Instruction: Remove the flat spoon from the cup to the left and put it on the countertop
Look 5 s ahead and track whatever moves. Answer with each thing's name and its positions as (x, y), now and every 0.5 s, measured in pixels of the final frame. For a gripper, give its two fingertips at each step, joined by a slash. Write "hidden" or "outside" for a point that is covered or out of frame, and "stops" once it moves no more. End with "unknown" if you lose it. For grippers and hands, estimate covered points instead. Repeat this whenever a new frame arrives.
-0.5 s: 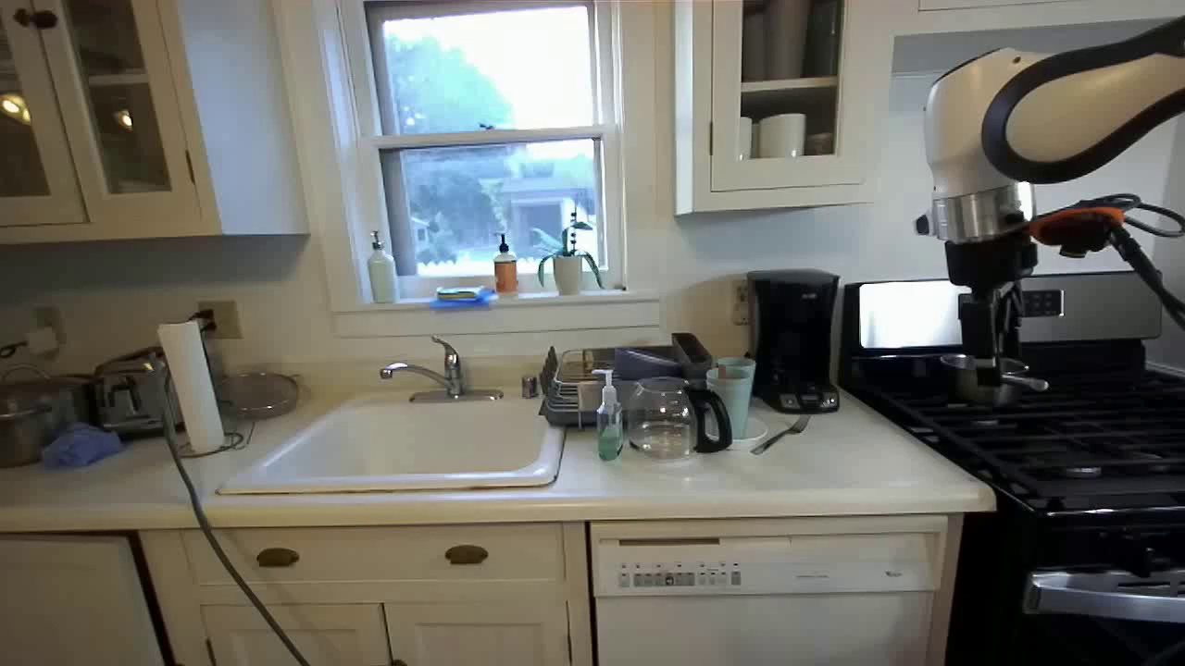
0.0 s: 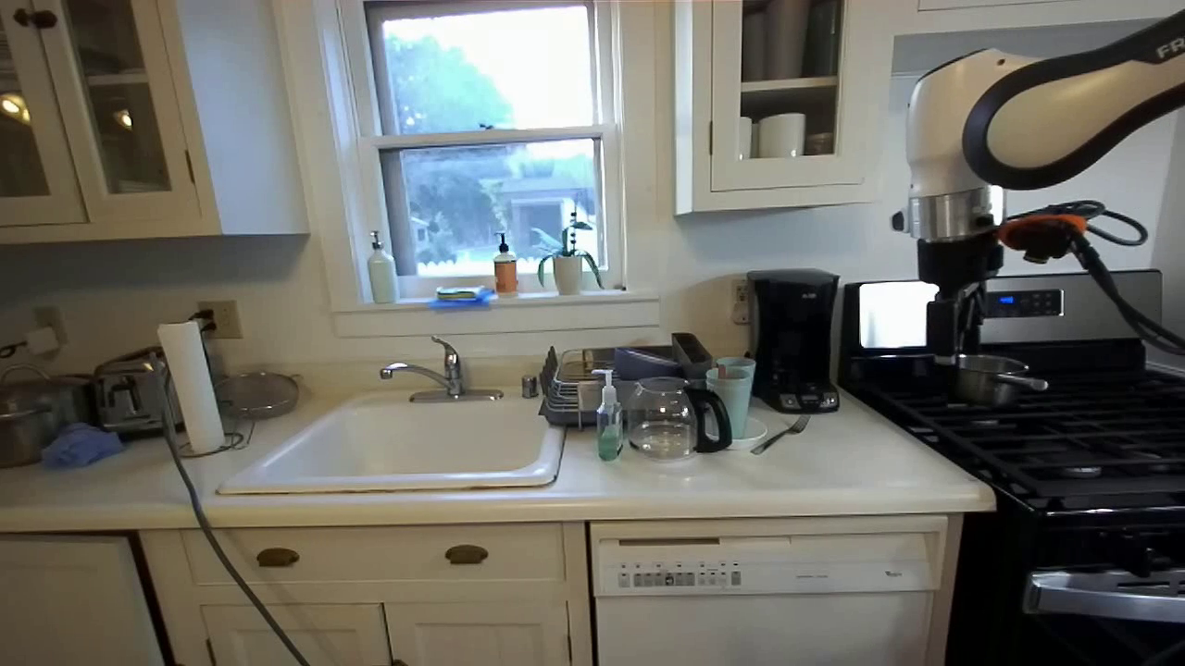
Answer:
flat wooden spoon: (724, 398) (724, 398) (724, 398) (724, 398) (724, 398) (724, 398) (724, 398) (724, 389) (724, 372) (727, 335) (753, 293)
gripper: (966, 353)/(946, 379) (821, 348)/(800, 371) (763, 335)/(744, 355) (740, 337)/(723, 357) (739, 342)/(722, 363) (735, 354)/(726, 367) (731, 361)/(723, 371) (725, 366)/(724, 366) (725, 352)/(725, 353) (730, 308)/(730, 308) (752, 260)/(751, 261)

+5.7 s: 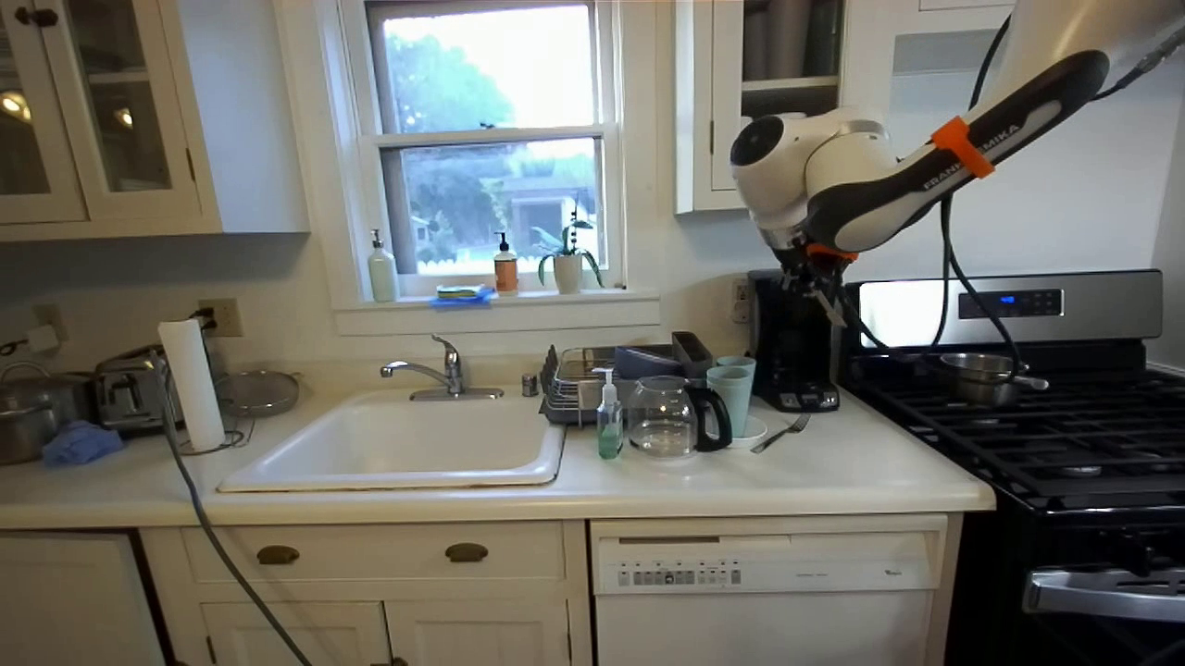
flat wooden spoon: (828, 305) hidden hidden hidden hidden hidden hidden hidden hidden hidden (826, 442)
gripper: (814, 285)/(814, 286) (837, 330)/(836, 331) (836, 343)/(835, 344) (826, 375)/(826, 376) (815, 399)/(814, 400) (816, 417)/(816, 418) (815, 432)/(815, 433) (814, 426)/(811, 440) (812, 408)/(804, 444) (804, 398)/(796, 442) (826, 363)/(823, 404)

